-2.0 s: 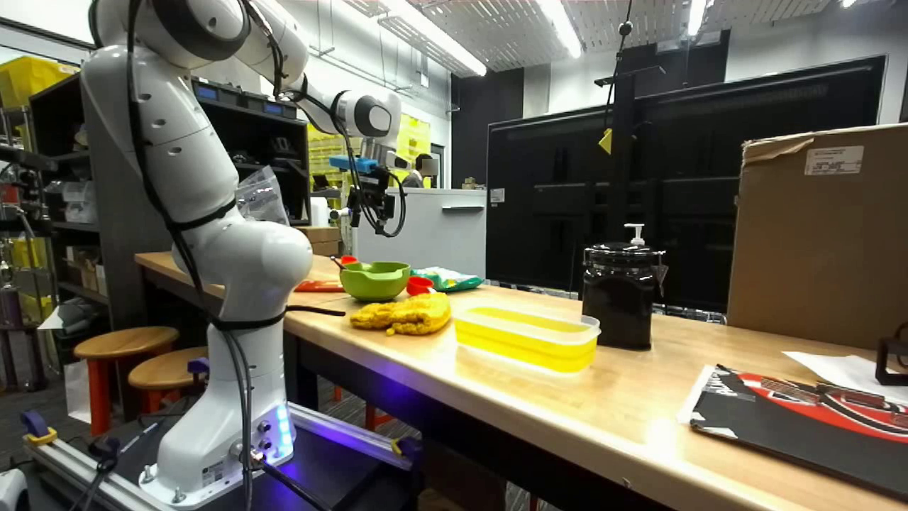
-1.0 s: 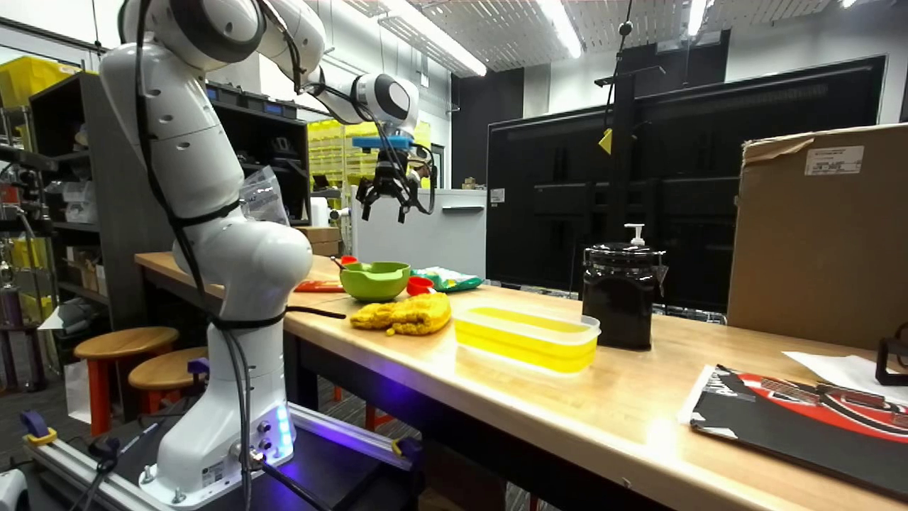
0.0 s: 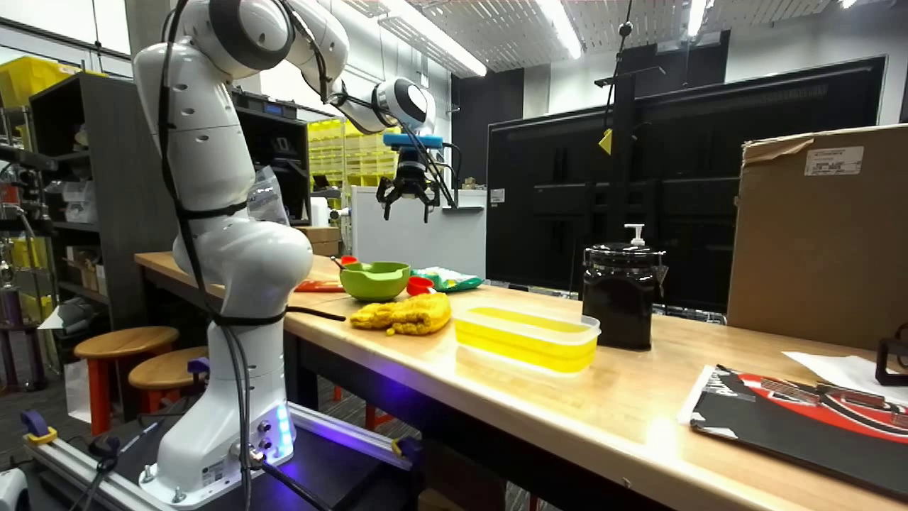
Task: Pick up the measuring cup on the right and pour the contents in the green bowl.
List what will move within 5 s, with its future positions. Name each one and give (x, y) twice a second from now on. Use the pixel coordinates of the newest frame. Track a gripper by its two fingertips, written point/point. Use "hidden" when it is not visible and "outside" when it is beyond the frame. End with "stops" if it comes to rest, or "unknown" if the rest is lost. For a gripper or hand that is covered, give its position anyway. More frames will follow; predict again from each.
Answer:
gripper: (424, 222)/(388, 219) (451, 223)/(416, 217) (462, 223)/(428, 215) (465, 238)/(438, 228) (498, 250)/(479, 239) (506, 251)/(491, 240) (496, 254)/(480, 243) (458, 247)/(441, 240) (398, 243)/(380, 239) (380, 244)/(362, 239) (391, 246)/(373, 240)

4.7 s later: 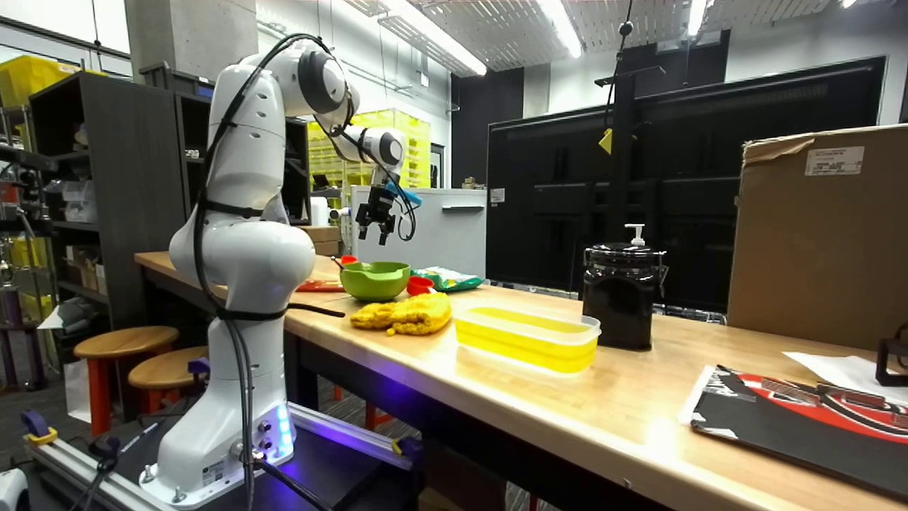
gripper: (381, 245)/(363, 240) (400, 244)/(382, 238) (421, 241)/(401, 235) (445, 247)/(423, 239) (447, 253)/(424, 243) (458, 261)/(433, 251) (465, 278)/(437, 272) (440, 281)/(410, 274) (439, 281)/(410, 275) (442, 289)/(413, 282) (448, 289)/(421, 282)

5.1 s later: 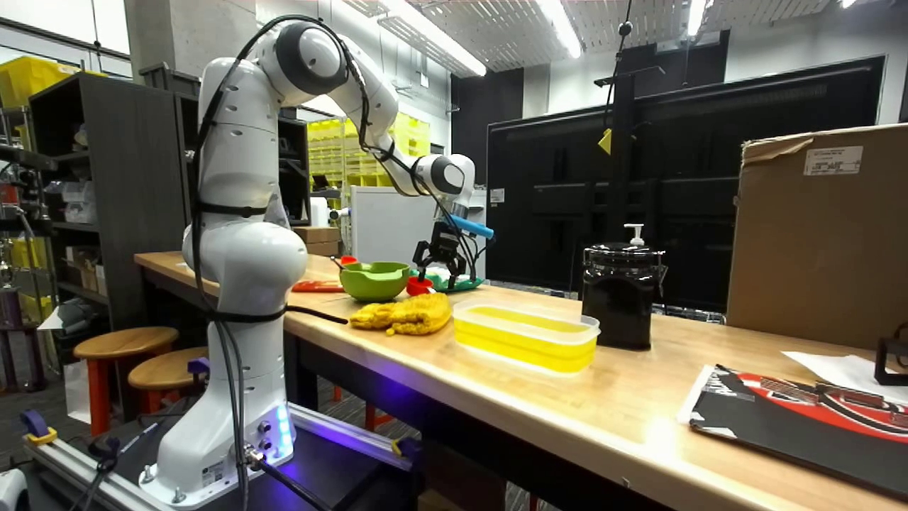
gripper: (449, 289)/(422, 283) (451, 298)/(426, 291) (451, 298)/(428, 290) (444, 299)/(435, 296) (439, 299)/(435, 298) (442, 293)/(438, 291) (446, 278)/(442, 276) (448, 260)/(444, 258) (451, 255)/(440, 251) (461, 261)/(437, 251) (461, 275)/(436, 262)

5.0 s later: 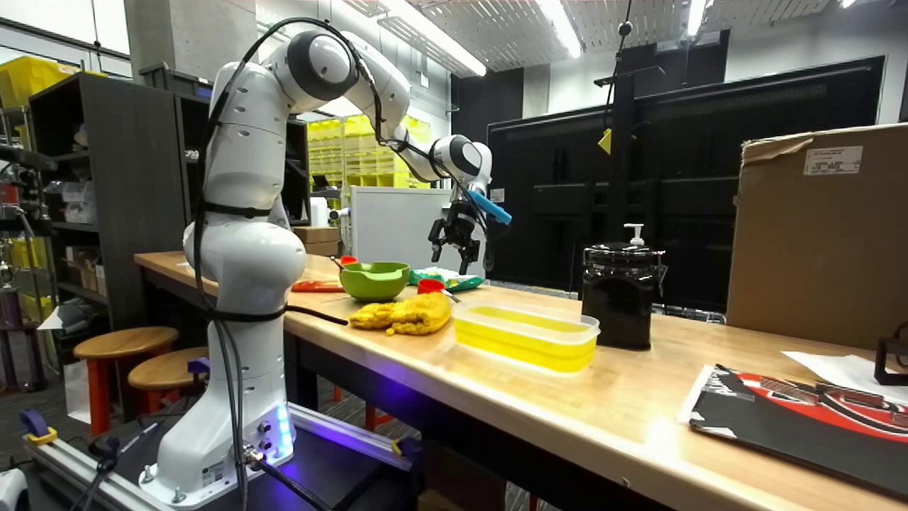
red measuring cup: (433, 290) (433, 290) (433, 290) (433, 290) (433, 289) (433, 288) (436, 285) (436, 275) (433, 261) (424, 252) (413, 247)
gripper: (461, 275)/(436, 262) (459, 288)/(436, 275) (457, 296)/(436, 283) (454, 301)/(434, 288) (449, 302)/(438, 294) (443, 301)/(440, 300) (443, 299)/(442, 298) (445, 288)/(444, 287) (440, 271)/(439, 270) (435, 258)/(434, 258) (423, 251)/(423, 250)

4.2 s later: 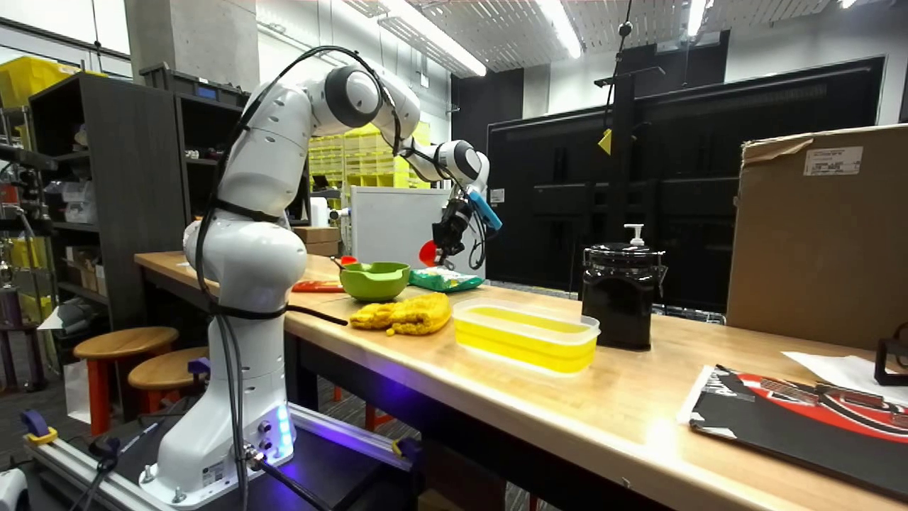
red measuring cup: (431, 255) (420, 250) (408, 245) (397, 243) (386, 249) (383, 254) (388, 253) (387, 250) (391, 246) (397, 240) (396, 233)
gripper: (438, 264)/(438, 264) (431, 255)/(431, 255) (417, 249)/(416, 248) (399, 248)/(398, 247) (391, 255)/(390, 255) (389, 259)/(389, 259) (398, 259)/(397, 259) (394, 256)/(393, 256) (394, 253)/(393, 253) (403, 245)/(402, 245) (399, 236)/(399, 237)

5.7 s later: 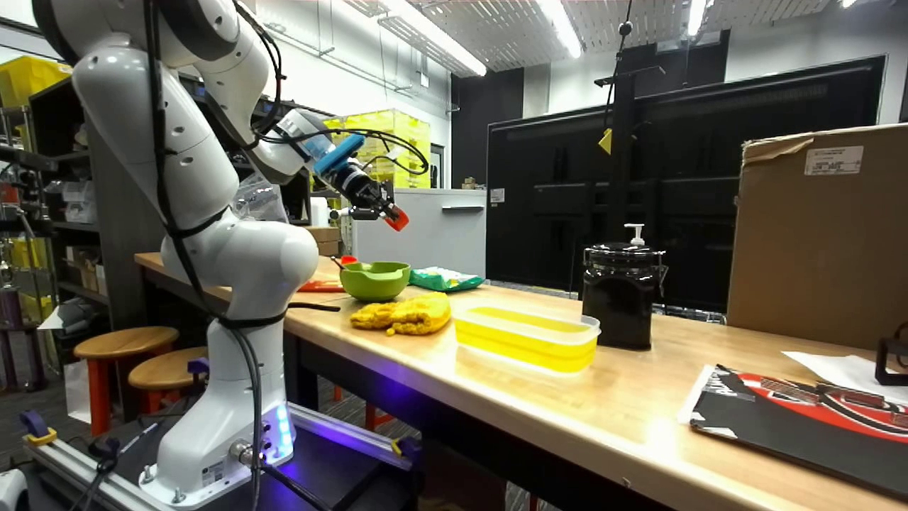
red measuring cup: (396, 219) (398, 218) (400, 217) (404, 231) (406, 231) (407, 229) (417, 235) (429, 243) (441, 251) (448, 259) (454, 264)
gripper: (398, 220)/(397, 220) (399, 212)/(398, 213) (401, 218)/(400, 218) (408, 236)/(407, 237) (408, 238)/(407, 239) (410, 237)/(409, 237) (418, 241)/(417, 240) (433, 250)/(432, 249) (442, 257)/(441, 256) (449, 265)/(448, 264) (454, 268)/(454, 267)

